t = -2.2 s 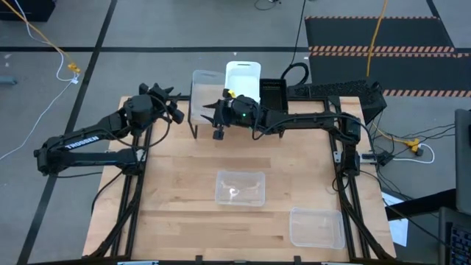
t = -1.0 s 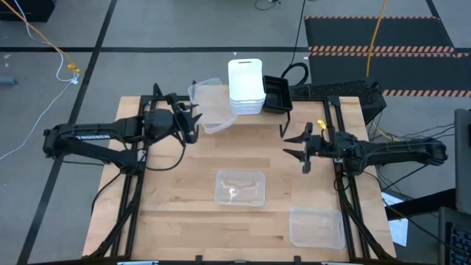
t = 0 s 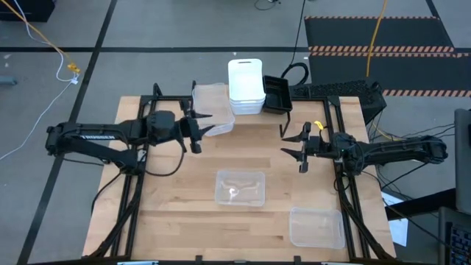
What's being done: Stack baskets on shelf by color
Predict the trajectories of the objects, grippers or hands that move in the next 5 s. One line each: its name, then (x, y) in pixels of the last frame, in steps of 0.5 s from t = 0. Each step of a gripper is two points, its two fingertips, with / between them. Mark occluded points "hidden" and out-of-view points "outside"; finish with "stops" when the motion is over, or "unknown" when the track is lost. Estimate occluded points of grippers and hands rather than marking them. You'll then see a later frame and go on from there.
clear plastic container: (213, 109) (213, 108) (212, 107) (211, 103) (211, 101) (211, 97) (210, 96) (210, 96) (210, 94) (210, 92) (210, 90)
robot's left gripper: (212, 115)/(215, 124) (214, 115)/(217, 123) (206, 112)/(210, 120) (201, 97)/(206, 104) (205, 102)/(209, 109) (205, 101)/(209, 109) (202, 94)/(207, 102) (206, 108)/(210, 115) (209, 105)/(214, 112) (207, 95)/(212, 102) (220, 93)/(225, 101)
robot's right gripper: (281, 148)/(282, 140) (278, 149)/(279, 141) (277, 148)/(279, 140) (277, 147)/(279, 140) (277, 148)/(279, 140) (277, 148)/(279, 140) (277, 148)/(279, 140) (277, 151)/(278, 143) (278, 151)/(278, 142) (279, 134)/(282, 126) (274, 95)/(278, 89)

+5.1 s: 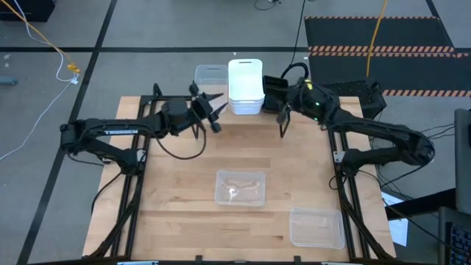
clear plastic container: (240, 188) (240, 188) (240, 188) (240, 188) (240, 188) (240, 188) (240, 188) (240, 188) (240, 188) (235, 182) (224, 169)
robot's left gripper: (223, 93)/(227, 101) (220, 90)/(225, 98) (224, 93)/(228, 101) (230, 101)/(234, 109) (211, 77)/(218, 84) (222, 86)/(228, 93) (214, 90)/(220, 97) (214, 119)/(218, 128) (203, 149)/(205, 159) (206, 136)/(209, 146) (210, 135)/(214, 145)
robot's right gripper: (268, 95)/(272, 89) (259, 97)/(262, 93) (265, 105)/(267, 100) (277, 113)/(279, 108) (278, 122)/(280, 117) (278, 122)/(280, 117) (274, 142)/(274, 137) (270, 188)/(268, 182) (264, 185)/(261, 181) (259, 184)/(258, 182) (250, 200)/(250, 200)

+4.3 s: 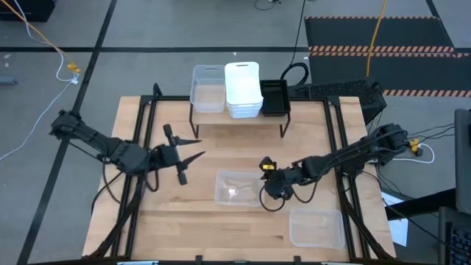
clear plastic container: (240, 188) (229, 174) (217, 161) (205, 120) (205, 70) (208, 71) (209, 82) (209, 89) stops
robot's left gripper: (202, 141)/(205, 151) (210, 136)/(213, 146) (207, 129)/(212, 138) (172, 102)/(181, 108) (158, 95)/(168, 99) (155, 91)/(164, 94) (156, 91)/(165, 95) (156, 93)/(165, 96) (168, 97)/(176, 102) (205, 122)/(210, 130) (208, 121)/(213, 130)
robot's right gripper: (263, 183)/(260, 179) (256, 194)/(256, 194) (240, 192)/(240, 192) (221, 149)/(221, 149) (204, 94)/(204, 94) (213, 94)/(213, 94) (216, 100)/(216, 99) (220, 97)/(221, 90) (255, 165)/(254, 158) (303, 205)/(300, 199) (344, 225)/(340, 219)

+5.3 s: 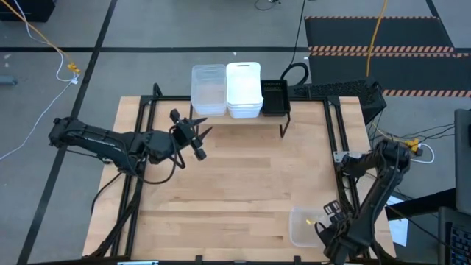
clear plastic container: (316, 227) (298, 214) (283, 206) (256, 174) (216, 125) (202, 66) (205, 74) stops
robot's left gripper: (207, 118)/(213, 126) (207, 119)/(213, 127) (207, 121)/(213, 129) (185, 119)/(191, 127) (170, 115)/(178, 122) (168, 106)/(177, 111) (164, 98)/(173, 102) stops
robot's right gripper: (346, 228)/(342, 222) (315, 229)/(313, 226) (310, 225)/(308, 223) (272, 233)/(272, 233) (239, 166)/(239, 166) (210, 87)/(210, 87) (216, 94)/(216, 94) (218, 93)/(218, 87) (214, 99)/(214, 96) (213, 104)/(213, 96) (213, 91)/(214, 84)

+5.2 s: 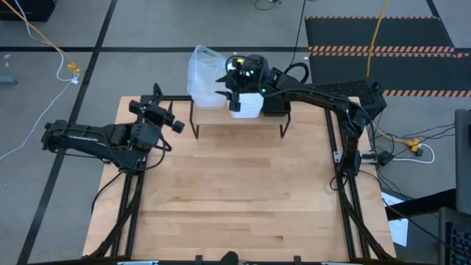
clear plastic container: (206, 76) (206, 76) (206, 76) (205, 72) (208, 75) (211, 79) (210, 83) (210, 86) stops
robot's left gripper: (164, 95)/(173, 100) (164, 95)/(173, 100) (164, 95)/(173, 100) (164, 95)/(173, 100) (164, 95)/(173, 100) (164, 95)/(173, 100) (164, 95)/(173, 100) (164, 95)/(173, 100) (171, 101)/(179, 106) (184, 106)/(191, 112) (210, 125)/(214, 133)
robot's right gripper: (215, 92)/(216, 82) (213, 93)/(214, 85) (212, 95)/(213, 88) (213, 93)/(213, 93) (219, 94)/(219, 94) (216, 97)/(217, 96) (218, 95)/(218, 95) (216, 97)/(217, 90) (243, 106)/(244, 99) (271, 124)/(272, 120) (276, 155)/(275, 151)

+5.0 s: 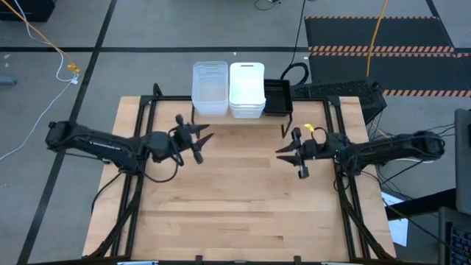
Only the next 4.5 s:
robot's left gripper: (210, 125)/(214, 133) (191, 128)/(194, 135) (181, 130)/(184, 137) (185, 140)/(188, 147) (185, 145)/(186, 148) (178, 149)/(178, 149) (183, 144)/(183, 144) (181, 143)/(181, 143) (184, 146)/(184, 147) (186, 147)/(186, 148)
robot's right gripper: (276, 155)/(275, 151) (296, 160)/(295, 157) (305, 166)/(304, 164) (312, 170)/(310, 168) (302, 162)/(301, 160) (298, 162)/(298, 161) stops

